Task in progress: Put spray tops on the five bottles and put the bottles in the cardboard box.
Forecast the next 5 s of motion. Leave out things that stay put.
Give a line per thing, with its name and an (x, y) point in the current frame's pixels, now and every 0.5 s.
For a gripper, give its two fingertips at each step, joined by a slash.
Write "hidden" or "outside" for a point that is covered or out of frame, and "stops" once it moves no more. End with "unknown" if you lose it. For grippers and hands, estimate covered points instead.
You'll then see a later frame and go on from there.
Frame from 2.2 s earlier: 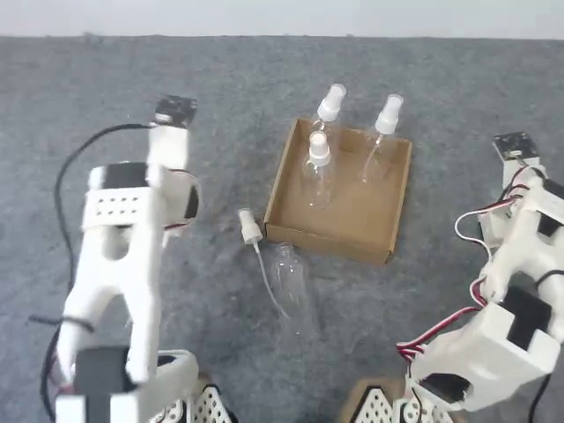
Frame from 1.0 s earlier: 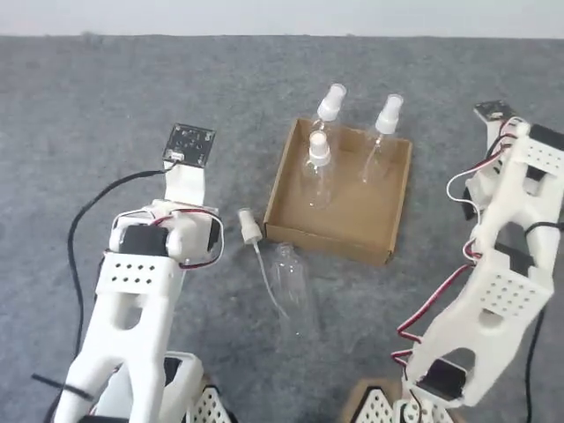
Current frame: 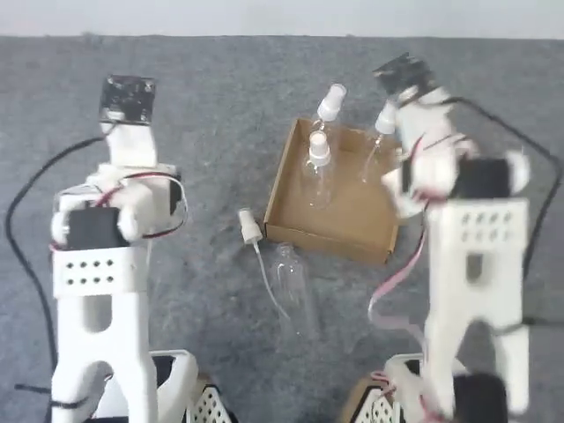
white spray top with tube: hidden (136, 182) (148, 161) (173, 152) (205, 168) (229, 197) (234, 216) (236, 222) (236, 223) (248, 201) (263, 173)
clear plastic bottle: hidden hidden hidden (244, 263) (248, 255) (253, 245) (253, 247) (254, 248) (254, 249) (265, 232) (278, 212)
left gripper: (134, 188)/(154, 188) (115, 146)/(141, 143) (123, 119)/(150, 112) (146, 107)/(173, 101) (180, 125)/(203, 121) (191, 143)/(214, 140) (166, 133)/(191, 130) (202, 148)/(214, 149) (220, 155)/(228, 157) (217, 172)/(236, 176) (211, 191)/(244, 199)
right gripper: (395, 201)/(434, 183) (292, 262)/(325, 233) (248, 263)/(278, 231) (221, 266)/(248, 228) (214, 260)/(241, 221) (219, 249)/(249, 213) (220, 249)/(251, 215) (221, 249)/(252, 216) (221, 249)/(253, 215) (231, 229)/(266, 197) (243, 203)/(282, 175)

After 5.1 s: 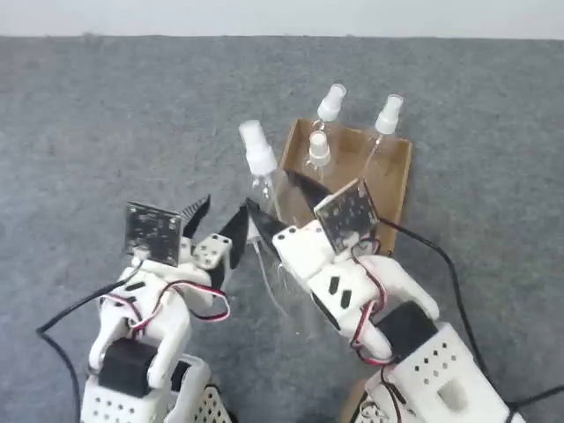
white spray top with tube: (266, 167) (268, 167) (270, 167) (298, 171) (366, 144) (335, 140) (294, 158) (323, 163) (367, 146) (390, 142) (386, 151)
clear plastic bottle: (281, 208) (283, 208) (285, 207) (310, 211) (370, 183) (339, 179) (301, 198) (326, 203) (367, 181) (386, 175) (381, 180)
left gripper: (210, 195)/(245, 204) (212, 195)/(248, 204) (215, 196)/(251, 204) (217, 197)/(253, 205) (217, 197)/(254, 205) (242, 210)/(283, 233) (249, 211)/(297, 250) (238, 207)/(277, 236) (211, 194)/(227, 203) (200, 189)/(206, 190) (200, 189)/(206, 190)
right gripper: (246, 198)/(285, 170) (248, 198)/(288, 170) (251, 198)/(290, 169) (277, 202)/(319, 175) (340, 168)/(386, 152) (309, 165)/(355, 152) (269, 186)/(314, 165) (294, 185)/(340, 165) (341, 159)/(387, 147) (366, 152)/(409, 146) (364, 161)/(403, 156)

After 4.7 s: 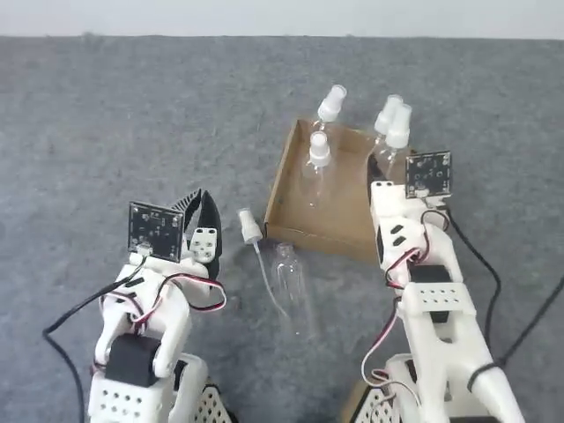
white spray top with tube: (393, 145) (382, 156) (379, 159) (380, 159) (381, 159) (381, 159) (383, 160) (387, 166) (389, 169) stops
clear plastic bottle: (388, 176) (377, 183) (375, 185) (375, 185) (375, 185) (376, 185) (376, 186) (380, 190) (382, 192) stops
left gripper: (200, 189)/(206, 190) (200, 189)/(206, 190) (200, 189)/(206, 190) (200, 189)/(206, 190) (200, 189)/(206, 190) (200, 189)/(206, 190) (200, 189)/(206, 190) (200, 189)/(206, 190) (191, 188)/(197, 189) (168, 185)/(175, 185) (146, 185)/(153, 184)
right gripper: (371, 154)/(411, 150) (359, 166)/(398, 160) (357, 168)/(396, 163) (357, 168)/(396, 163) (358, 168)/(397, 163) (358, 168)/(397, 163) (360, 168)/(401, 164) (363, 168)/(408, 165) (349, 186)/(395, 179) (309, 230)/(352, 214) (277, 270)/(317, 247)

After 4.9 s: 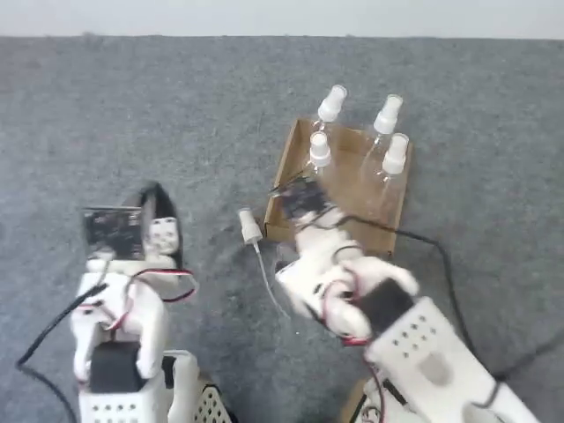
white spray top with tube: (259, 251) (259, 251) (259, 251) (259, 251) (259, 251) (259, 251) (257, 252) (246, 257) (232, 268) (228, 266) (224, 264)
clear plastic bottle: (293, 293) (293, 293) (293, 293) hidden hidden hidden (494, 240) stops
left gripper: (149, 183)/(157, 182) (132, 190)/(140, 189) (120, 194)/(128, 193) (134, 189)/(144, 189) (171, 191)/(186, 191) (201, 207)/(225, 209) (226, 221)/(254, 225) (227, 226)/(248, 230) (230, 235)/(247, 240) (228, 234)/(244, 240) (226, 234)/(242, 240)
right gripper: (278, 265)/(318, 241) (276, 287)/(314, 268) (273, 301)/(309, 286) (276, 297)/(312, 280) (320, 281)/(356, 264) (404, 262)/(441, 248) (472, 247)/(509, 237) stops

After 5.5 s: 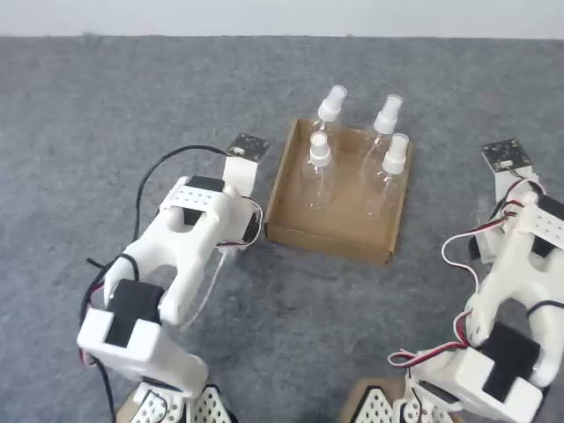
white spray top with tube: (220, 262) (208, 257) (198, 274) (199, 275) (199, 276) (199, 276) (199, 277) (182, 260) (165, 234) (164, 197) (165, 167)
clear plastic bottle: (495, 245) (495, 246) (492, 246) (487, 244) hidden hidden hidden hidden (348, 282) hidden (274, 251)
left gripper: (224, 233)/(240, 241) (206, 226)/(223, 233) (197, 242)/(214, 248) (198, 243)/(214, 249) (198, 244)/(215, 250) (198, 245)/(215, 251) (198, 246)/(215, 251) (176, 225)/(194, 229) (154, 190)/(174, 191) (147, 143)/(170, 142) (141, 117)/(168, 113)
right gripper: (472, 251)/(509, 241) (472, 251)/(509, 241) (468, 249)/(505, 238) (464, 244)/(501, 233) (464, 239)/(501, 228) (448, 254)/(485, 240) (431, 270)/(469, 251) (371, 283)/(407, 261) (317, 283)/(351, 258) (281, 265)/(317, 234) (247, 260)/(282, 221)

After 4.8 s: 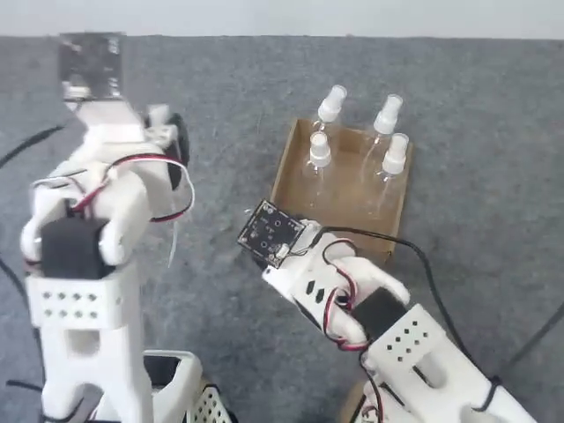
white spray top with tube: (167, 167) (162, 165) (156, 163) (162, 172) (181, 193) (199, 215) (212, 223) (229, 219) (242, 209) (242, 210) (247, 214)
clear plastic bottle: (280, 248) (264, 256) (249, 265) (241, 268) (236, 266) (230, 264) (234, 261) (249, 249) (260, 236) (258, 239) (264, 240)
left gripper: (148, 115)/(174, 114) (132, 118)/(159, 112) (115, 121)/(145, 110) (120, 134)/(150, 121) (146, 154)/(173, 146) (171, 174)/(196, 172) (186, 184)/(211, 183) (204, 182)/(230, 183) (204, 161)/(237, 168) (172, 136)/(206, 139) (188, 148)/(217, 151)
right gripper: (254, 256)/(292, 219) (236, 265)/(267, 225) (218, 273)/(243, 232) (210, 277)/(233, 234) (207, 277)/(231, 234) (205, 277)/(229, 234) (206, 274)/(230, 231) (215, 256)/(241, 214) (226, 234)/(257, 196) (226, 231)/(258, 199) (228, 234)/(260, 202)

